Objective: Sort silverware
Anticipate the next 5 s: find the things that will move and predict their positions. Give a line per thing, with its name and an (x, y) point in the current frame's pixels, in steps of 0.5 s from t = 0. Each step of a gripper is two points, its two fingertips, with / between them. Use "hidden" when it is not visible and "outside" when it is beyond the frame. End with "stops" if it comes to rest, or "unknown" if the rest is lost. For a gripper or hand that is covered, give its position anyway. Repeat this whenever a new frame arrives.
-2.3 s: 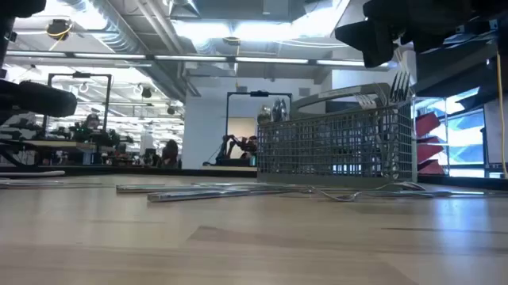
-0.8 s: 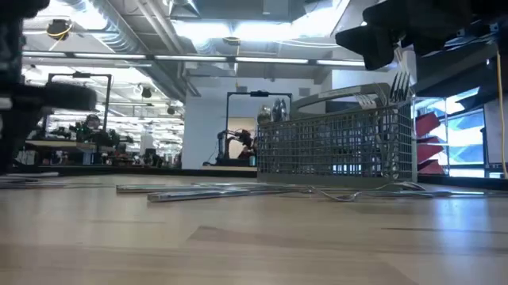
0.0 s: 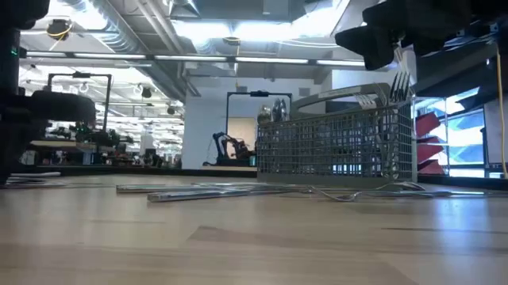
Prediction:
silver fork: (11, 180) (50, 146) (143, 119) (234, 101) (312, 87) (391, 73) (385, 111) (384, 126) (386, 126) stops
silver fork: (496, 193) (496, 193) (496, 193) (496, 193) (496, 193) (496, 193) (496, 193) (497, 191) (498, 189) (500, 186) (472, 97)
left gripper: (2, 182)/(6, 180) (40, 148)/(49, 144) (156, 106)/(163, 101) (255, 73)/(259, 68) (322, 51)/(325, 46) (389, 28)/(391, 25) (387, 62)/(384, 59) (377, 60)/(372, 57) (363, 33)/(356, 31) (349, 5)/(340, 5) outside
right gripper: (335, 36)/(338, 43) (329, 19)/(333, 25) (326, 3)/(332, 7) (347, 20)/(358, 28) (381, 55)/(399, 70) (414, 89)/(440, 112) (460, 138)/(473, 143) (484, 161)/(490, 160) (494, 165)/(498, 167) (503, 169)/(506, 174) (463, 67)/(469, 67)

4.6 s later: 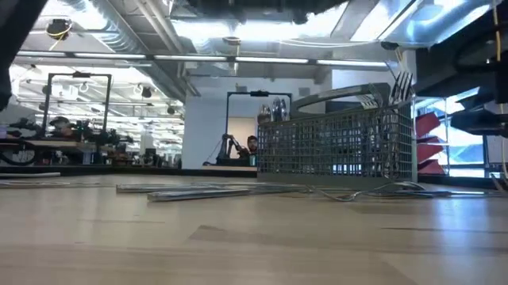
silver fork: (500, 185) (465, 74) (403, 59) (383, 83) (391, 116) stops
silver fork: (371, 195) (371, 195) (371, 195) (371, 195) (371, 195) (371, 195) (371, 195) (371, 195) (363, 182) (335, 120) (327, 77)
left gripper: (346, 0)/(337, 0) outside (224, 25)/(221, 21) (215, 30)/(213, 24) (220, 76)/(217, 69) (330, 114)/(334, 105) (371, 159)/(391, 150) (360, 197)/(380, 195) (362, 186)/(367, 183) (326, 124)/(331, 120) (307, 73)/(313, 67)
right gripper: (505, 170)/(506, 176) (452, 42)/(459, 40) (389, 20)/(395, 22) (371, 63)/(376, 66) (366, 68)/(373, 74) (357, 24)/(365, 30) (368, 8)/(376, 15) (369, 7)/(376, 13) (369, 6)/(376, 13) outside (329, 18)/(337, 22)

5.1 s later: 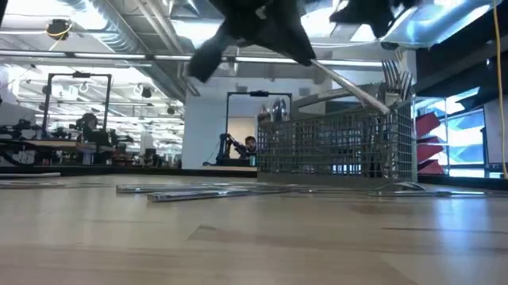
silver fork: (332, 74) (321, 76) (321, 77) (320, 78) (317, 81) (316, 82) (323, 81) (360, 73) (398, 52) (400, 65) (394, 105)
left gripper: (308, 66)/(314, 59) (304, 68)/(310, 62) (304, 70)/(310, 63) (303, 72)/(309, 66) (301, 75)/(307, 69) (300, 78)/(308, 68) (292, 86)/(308, 60) (257, 90)/(268, 61) (198, 131)/(217, 111) (237, 148)/(258, 141) (243, 153)/(265, 149)
right gripper: (329, 18)/(337, 22) (315, 58)/(320, 74) (311, 65)/(314, 74) (308, 83)/(312, 93) (305, 86)/(309, 93) (305, 86)/(309, 93) (312, 86)/(316, 92) (348, 74)/(351, 78) (383, 38)/(387, 42) (389, 50)/(392, 54) (382, 68)/(385, 73)

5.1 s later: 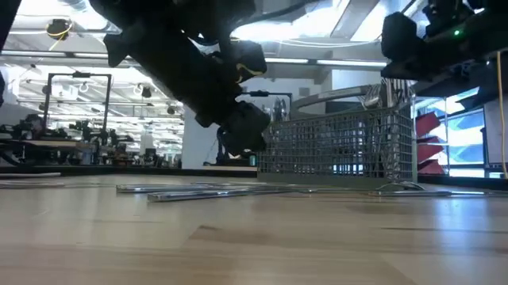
silver fork: (392, 115) (392, 123) stops
left gripper: (243, 154)/(265, 149) (239, 155)/(261, 150) (229, 111)/(241, 105) (162, 93)/(167, 88) (61, 113)/(66, 109) (5, 139)/(11, 136) outside outside outside outside outside
right gripper: (380, 72)/(383, 77) (376, 74)/(386, 80) (365, 58)/(379, 62) (354, 41)/(365, 45) (343, 31)/(353, 38) stops

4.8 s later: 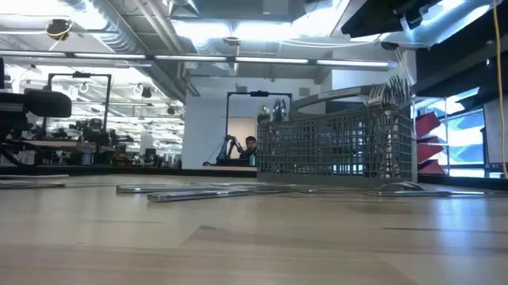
silver spoon: (24, 177) (24, 177) (69, 158) (173, 111) (261, 62) (272, 81) (278, 111) (277, 132) (276, 138) stops
left gripper: outside outside outside outside (260, 63)/(263, 59) (272, 71)/(275, 68) (280, 92)/(282, 89) (279, 80)/(286, 72) (256, 19)/(264, 13) (121, 68)/(135, 72) (38, 131)/(47, 127)
right gripper: (341, 29)/(350, 36) (341, 29)/(350, 36) (341, 29)/(350, 36) outside outside outside outside outside outside (346, 11)/(352, 17) (339, 22)/(344, 27)

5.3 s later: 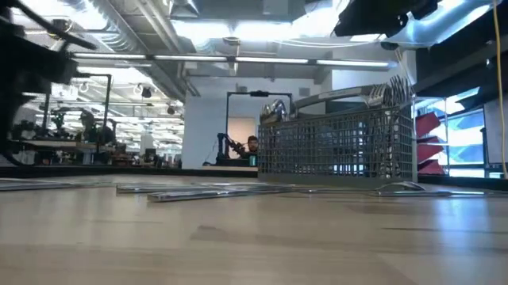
silver table knife: (21, 186) (20, 158) (19, 131) (17, 103) (123, 67) (208, 38) (209, 38) (206, 48) (214, 57) (218, 59) (220, 57)
left gripper: (0, 166)/(4, 154) (15, 144)/(21, 135) (31, 122)/(37, 116) (46, 100)/(54, 97) (128, 72)/(135, 66) (195, 47)/(200, 40) (199, 41)/(203, 35) (198, 50)/(200, 45) (198, 56)/(201, 50) stops
right gripper: (333, 30)/(338, 36) (343, 22)/(348, 28) (352, 14)/(357, 20) (362, 6)/(367, 12) (313, 9)/(331, 5) (264, 15)/(291, 0) (220, 33)/(236, 1) (196, 41)/(193, 7) (198, 46)/(189, 18) (200, 41)/(190, 18) (201, 31)/(194, 11)

